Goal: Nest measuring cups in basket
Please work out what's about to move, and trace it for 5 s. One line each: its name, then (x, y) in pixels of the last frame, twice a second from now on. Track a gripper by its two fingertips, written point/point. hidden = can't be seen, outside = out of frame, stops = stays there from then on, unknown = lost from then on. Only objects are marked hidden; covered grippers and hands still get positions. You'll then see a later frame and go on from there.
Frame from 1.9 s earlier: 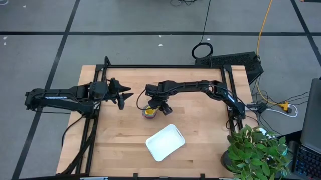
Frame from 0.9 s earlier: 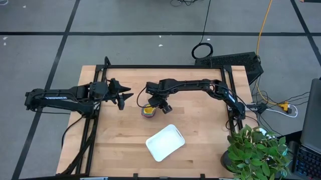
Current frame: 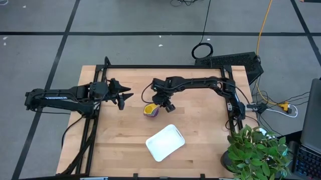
colorful nested measuring cups: (152, 109) (157, 110) (157, 111) (157, 111) (157, 111) (156, 111) (157, 113) (159, 113) (163, 116) (161, 136) (160, 141)
robot's right gripper: (159, 106)/(157, 103) (164, 109)/(161, 102) (164, 111)/(159, 104) (165, 110)/(162, 106) (165, 109)/(163, 106) (165, 109)/(163, 106) (164, 107)/(162, 104) (165, 111)/(163, 108) (170, 114)/(167, 111) (169, 132)/(166, 128) (167, 138)/(164, 135)

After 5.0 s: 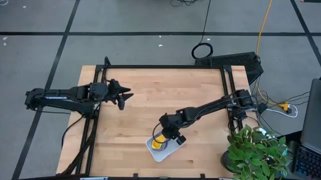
robot's left gripper: (132, 90)/(134, 94) (133, 91)/(135, 95) (134, 92)/(136, 96) (125, 89)/(126, 89) (129, 96)/(129, 96) (130, 100)/(130, 100) stops
robot's right gripper: (167, 138)/(164, 135) (171, 140)/(165, 133) (172, 133)/(166, 124) (199, 85)/(199, 84) (215, 89)/(215, 89) (205, 92)/(205, 92) stops

